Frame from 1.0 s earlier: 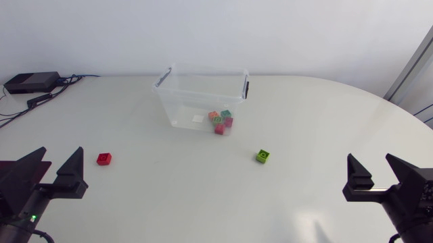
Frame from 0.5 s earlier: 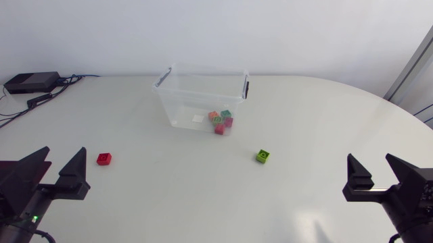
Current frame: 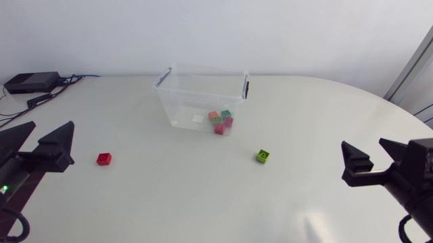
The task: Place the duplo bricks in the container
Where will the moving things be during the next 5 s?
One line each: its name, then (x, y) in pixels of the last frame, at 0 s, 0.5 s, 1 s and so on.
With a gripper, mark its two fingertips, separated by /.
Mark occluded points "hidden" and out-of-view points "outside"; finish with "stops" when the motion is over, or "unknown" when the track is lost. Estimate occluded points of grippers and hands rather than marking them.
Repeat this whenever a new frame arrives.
red duplo brick: (104, 159) (104, 159) (104, 159) (104, 159) (104, 156) (110, 129) (135, 92) (168, 94) (202, 106) (208, 109) (208, 109)
lime green duplo brick: (262, 156) (262, 156) (262, 156) (262, 156) (262, 156) (262, 156) (261, 155) (253, 126) (243, 89) (226, 73) (210, 101)
robot's left gripper: (39, 126)/(79, 128) (73, 143)/(106, 139) (89, 160)/(117, 157) (95, 162)/(117, 159) (105, 158)/(115, 157) (110, 129)/(119, 129) (135, 88)/(144, 89) (169, 74)/(177, 74) (167, 79)/(187, 80) (133, 51)/(159, 50) (101, 90)/(132, 92)
robot's right gripper: (337, 147)/(376, 144) (319, 137)/(353, 135) (308, 151)/(339, 147) (287, 166)/(312, 156) (262, 169)/(280, 156) (258, 166)/(273, 154) (259, 163)/(264, 158) (252, 145)/(258, 139) (240, 99)/(247, 94) (223, 83)/(230, 79) (206, 89)/(221, 80)

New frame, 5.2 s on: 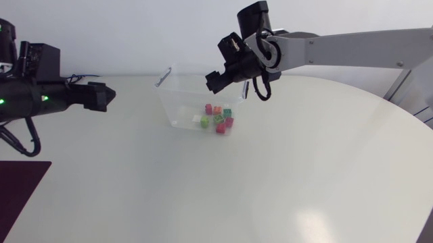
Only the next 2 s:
robot's left gripper: (85, 94)/(118, 98) (56, 107)/(93, 112) (41, 123)/(81, 126) (40, 134)/(80, 137) (46, 143)/(85, 146)
robot's right gripper: (208, 86)/(227, 75) (252, 75)/(280, 62) (309, 97)/(344, 87) (335, 121)/(375, 112) (342, 135)/(384, 130)

